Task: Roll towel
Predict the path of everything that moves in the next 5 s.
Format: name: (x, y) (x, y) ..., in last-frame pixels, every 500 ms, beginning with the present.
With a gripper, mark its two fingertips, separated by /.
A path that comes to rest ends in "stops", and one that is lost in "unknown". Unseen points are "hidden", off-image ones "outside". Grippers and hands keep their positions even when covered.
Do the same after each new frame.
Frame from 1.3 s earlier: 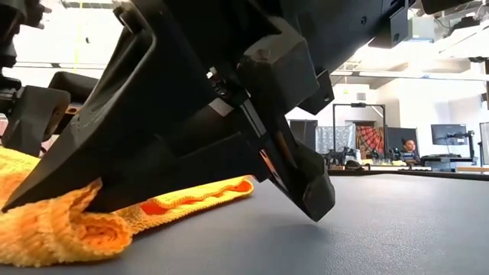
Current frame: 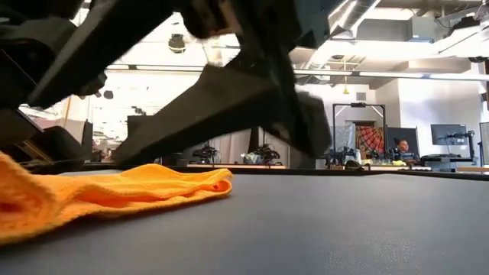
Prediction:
orange towel: (88, 196) (89, 194) (91, 192) (92, 190) (90, 188) (88, 190) (88, 189) (88, 186) (92, 179) (103, 172) (99, 174)
left gripper: (0, 180)/(11, 176) (0, 175)/(14, 172) (0, 171)/(17, 168) (0, 168)/(19, 164) (0, 165)/(22, 162) (0, 143)/(23, 144) outside outside (0, 149)/(37, 139) (27, 172)/(53, 157) (4, 168)/(27, 162)
right gripper: (29, 105)/(112, 159) (21, 135)/(80, 174) (14, 166)/(48, 189) (21, 188)/(36, 200) (34, 186)/(48, 202) (46, 195)/(52, 210) (54, 192)/(58, 207) (61, 186)/(63, 200) (66, 180)/(69, 186) (84, 152)/(96, 159) (70, 160)/(98, 174)

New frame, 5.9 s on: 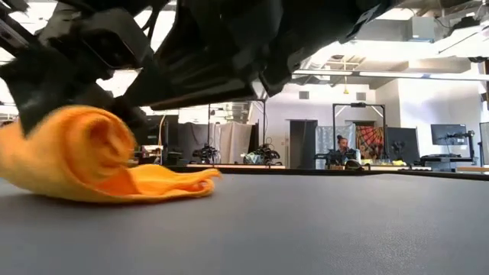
orange towel: (88, 160) (86, 171) (85, 178) (87, 174) (89, 172) (92, 173) (100, 174) (106, 174) (108, 175) (116, 173) (131, 172)
left gripper: (25, 137)/(46, 137) (15, 146)/(39, 145) (11, 152)/(37, 151) (26, 150)/(52, 150) (28, 150)/(57, 149) (26, 149)/(60, 148) (41, 141)/(73, 145) (58, 122)/(90, 128) (67, 141)/(92, 139) (77, 163)/(95, 159) (96, 164)/(111, 161)
right gripper: (122, 99)/(149, 107) (142, 131)/(158, 138) (146, 153)/(157, 161) (83, 138)/(116, 151) (74, 137)/(111, 150) (99, 148)/(128, 158) (116, 161)/(135, 176) (130, 171)/(141, 188) (139, 176)/(146, 189) (138, 176)/(147, 184) (154, 121)/(166, 129)

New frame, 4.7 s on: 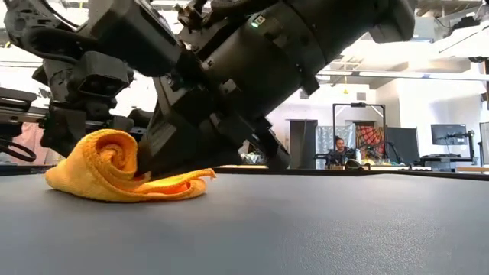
orange towel: (121, 171) (138, 173) (142, 173) (141, 173) (141, 173) (137, 173) (130, 180) (126, 187) (126, 187) (127, 186) (142, 183)
left gripper: (84, 164)/(99, 160) (103, 164)/(118, 162) (115, 164)/(130, 162) (107, 164)/(122, 162) (107, 164)/(122, 162) (102, 164)/(117, 162) (99, 157)/(120, 157) (110, 152)/(138, 154) (139, 160)/(166, 160) (171, 170)/(191, 168) (170, 166)/(189, 165)
right gripper: (134, 174)/(147, 180) (167, 86)/(179, 95) (126, 128)/(141, 134) (122, 122)/(134, 128) (108, 129)/(128, 132) (102, 146)/(124, 152) (111, 167)/(130, 178) (121, 180)/(138, 192) (121, 180)/(139, 192) (121, 180)/(139, 192) (148, 173)/(166, 189)

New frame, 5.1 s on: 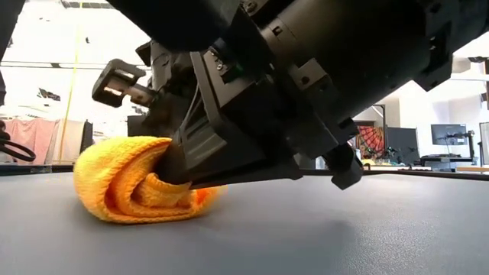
orange towel: (145, 182) (151, 178) (158, 176) (168, 174) (180, 173) (187, 172) (193, 170) (199, 169) (202, 167) (202, 168) (210, 170)
left gripper: (168, 164)/(187, 164) (137, 161)/(155, 160) (128, 156)/(146, 155) (127, 139)/(147, 140) (118, 127)/(137, 129) (152, 149)/(168, 146) (174, 162)/(187, 156) (177, 160)/(189, 155) (179, 159)/(190, 154) (182, 156)/(193, 151) (189, 145)/(197, 141)
right gripper: (154, 172)/(172, 189) (188, 173)/(207, 193) (210, 175)/(230, 196) (218, 174)/(235, 195) (226, 171)/(238, 189) (230, 170)/(240, 186) (228, 155)/(241, 170) (218, 119)/(240, 133) (196, 95)/(222, 106) (188, 134)/(203, 134) (221, 160)/(237, 161)

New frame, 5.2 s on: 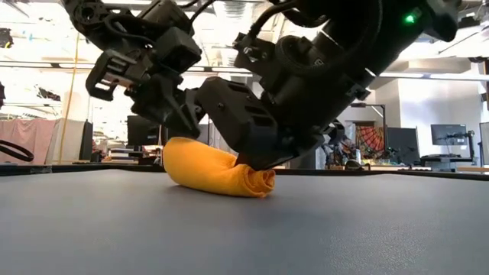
orange towel: (215, 170) (219, 170) (219, 170) (204, 172) (190, 173) (167, 172) (144, 170) (92, 170) (57, 170) (33, 171) (29, 170)
left gripper: (191, 139)/(199, 136) (189, 154)/(198, 151) (180, 167)/(190, 162) (142, 167)/(156, 161) (105, 167)/(121, 159) (130, 156)/(160, 153) (98, 154)/(138, 154) (18, 152)/(41, 150) (0, 148)/(11, 145) (1, 145)/(6, 142) (3, 143)/(16, 143)
right gripper: (235, 166)/(252, 170) (243, 153)/(259, 155) (249, 145)/(263, 145) (243, 156)/(260, 158) (237, 167)/(257, 172) (220, 169)/(238, 173) (207, 166)/(221, 170) (166, 167)/(183, 171) (109, 162)/(120, 170) (70, 156)/(74, 165) (112, 149)/(118, 155)

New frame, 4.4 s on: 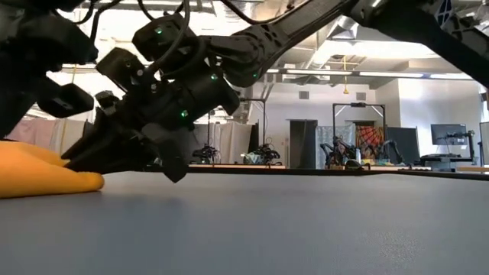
orange towel: (34, 171) (30, 171) (25, 170) stops
left gripper: (0, 145)/(4, 141) (3, 143)/(14, 142) (5, 141)/(24, 144) (9, 147)/(32, 151) (5, 102)/(33, 107) (76, 52)/(105, 52) (133, 62)/(150, 59) (136, 88)/(145, 86) (135, 91)/(142, 90) (133, 91)/(139, 90) (128, 99)/(134, 97)
right gripper: (61, 157)/(65, 167) (104, 150)/(109, 157) (146, 143)/(153, 148) (180, 139)/(187, 142) (210, 119)/(216, 122) (263, 84)/(268, 88) (318, 75)/(321, 80) (347, 104)/(350, 109) (350, 114)/(353, 118) (351, 108)/(354, 113) (355, 108)/(358, 113)

